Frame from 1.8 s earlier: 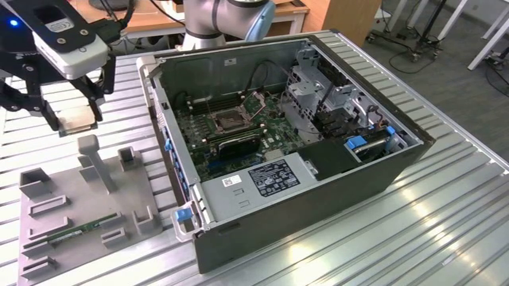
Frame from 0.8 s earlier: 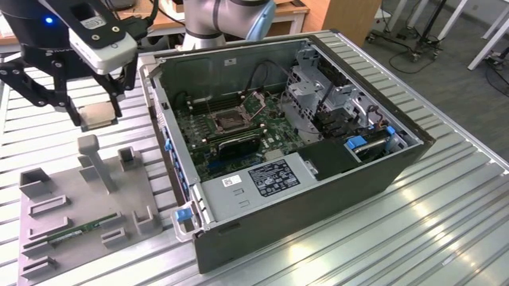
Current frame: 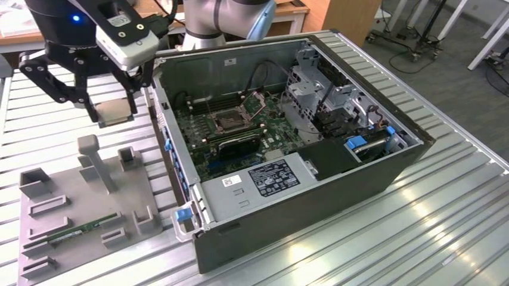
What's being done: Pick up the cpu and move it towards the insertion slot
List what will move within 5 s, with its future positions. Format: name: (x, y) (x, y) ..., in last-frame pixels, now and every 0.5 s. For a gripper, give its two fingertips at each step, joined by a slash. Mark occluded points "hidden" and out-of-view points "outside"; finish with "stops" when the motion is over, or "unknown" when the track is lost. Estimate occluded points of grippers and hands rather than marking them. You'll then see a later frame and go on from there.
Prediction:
square silver CPU: (114, 112) (122, 110) (131, 108) (141, 106) (150, 104) (158, 103) (165, 101) (170, 100) (172, 100) stops
gripper: (175, 152)/(146, 160) (182, 150)/(154, 158) (190, 148)/(163, 155) (198, 146)/(171, 153) (204, 144)/(178, 151) (211, 142)/(185, 149) (217, 140)/(191, 148) (221, 139)/(196, 146) stops

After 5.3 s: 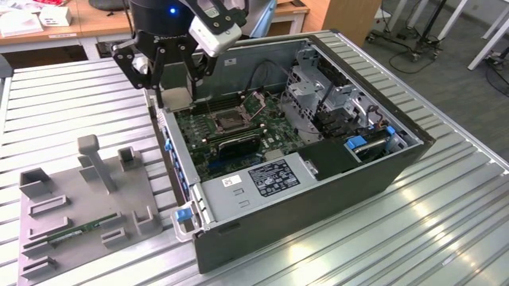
square silver CPU: (177, 98) (183, 97) (190, 96) (197, 95) (204, 94) (211, 93) (217, 91) (224, 90) (231, 89) (239, 87) (247, 86)
gripper: (226, 138)/(201, 145) (231, 136)/(207, 143) (237, 135)/(213, 142) (242, 134)/(219, 140) (248, 132)/(225, 139) (253, 131)/(231, 137) (258, 129)/(236, 136) (264, 128)/(242, 134) (270, 126)/(248, 132) (276, 124)/(255, 131) (283, 123)/(262, 129)

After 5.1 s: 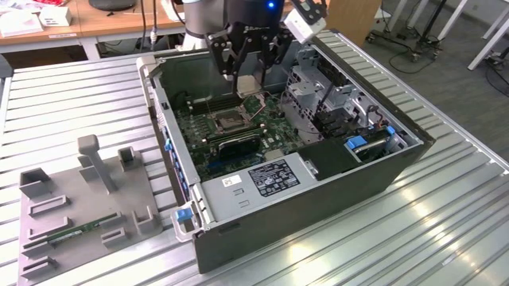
square silver CPU: (248, 86) (254, 84) (258, 83) (258, 83) (255, 81) (252, 78) (249, 76) (246, 73) (242, 71) (240, 70) (238, 70)
gripper: (284, 122)/(264, 128) (290, 121)/(270, 127) (292, 120)/(273, 126) (292, 119)/(272, 125) (289, 117)/(270, 123) (286, 114)/(266, 120) (282, 111)/(263, 116) (279, 108)/(260, 113) (276, 105)/(257, 110) (273, 104)/(255, 109) (271, 104)/(253, 109)

